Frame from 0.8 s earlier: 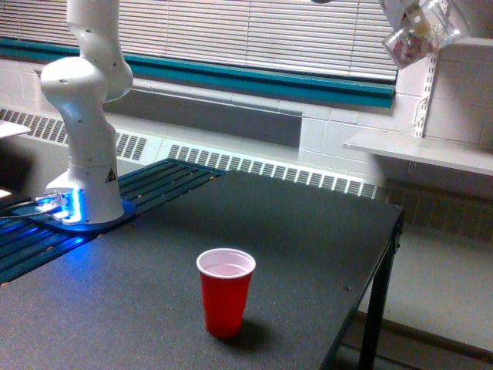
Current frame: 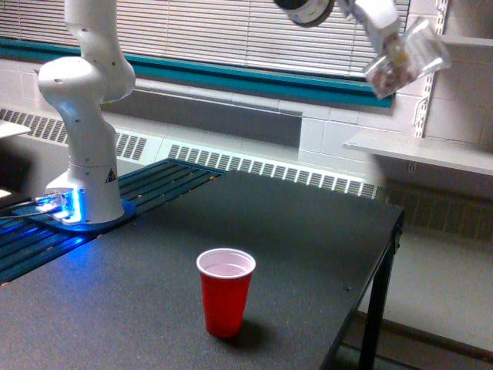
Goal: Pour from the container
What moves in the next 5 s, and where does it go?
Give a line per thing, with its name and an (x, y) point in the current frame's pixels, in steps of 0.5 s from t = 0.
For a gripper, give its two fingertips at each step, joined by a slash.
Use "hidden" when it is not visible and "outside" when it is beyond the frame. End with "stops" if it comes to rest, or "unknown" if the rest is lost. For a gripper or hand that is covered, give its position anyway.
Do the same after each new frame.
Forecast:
clear plastic cup: (408, 59) (346, 88) (301, 119) (260, 150) (219, 182) (192, 198) (183, 208) (182, 210) (184, 210) (186, 210) (183, 207)
red and white candies: (391, 79) (330, 107) (284, 135) (243, 164) (201, 193) (174, 206) (166, 214) (170, 218) (180, 220) (171, 213) (168, 210)
gripper: (397, 67)/(397, 68) (339, 94)/(340, 95) (287, 129)/(289, 130) (250, 160)/(252, 160) (216, 186)/(218, 186) (189, 201)/(192, 201) (179, 212)/(181, 212) (180, 210)/(181, 210) (183, 210)/(184, 209) (186, 208)/(187, 208) (181, 207)/(182, 206)

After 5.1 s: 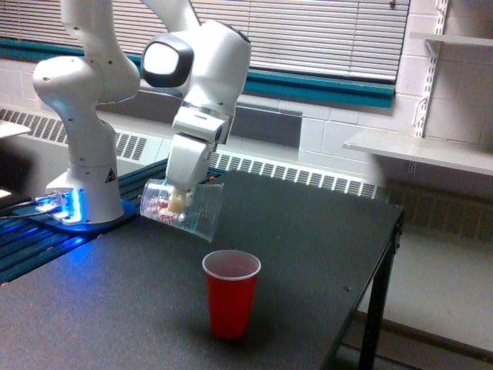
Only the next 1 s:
red and white candies: (167, 209) (179, 212) hidden

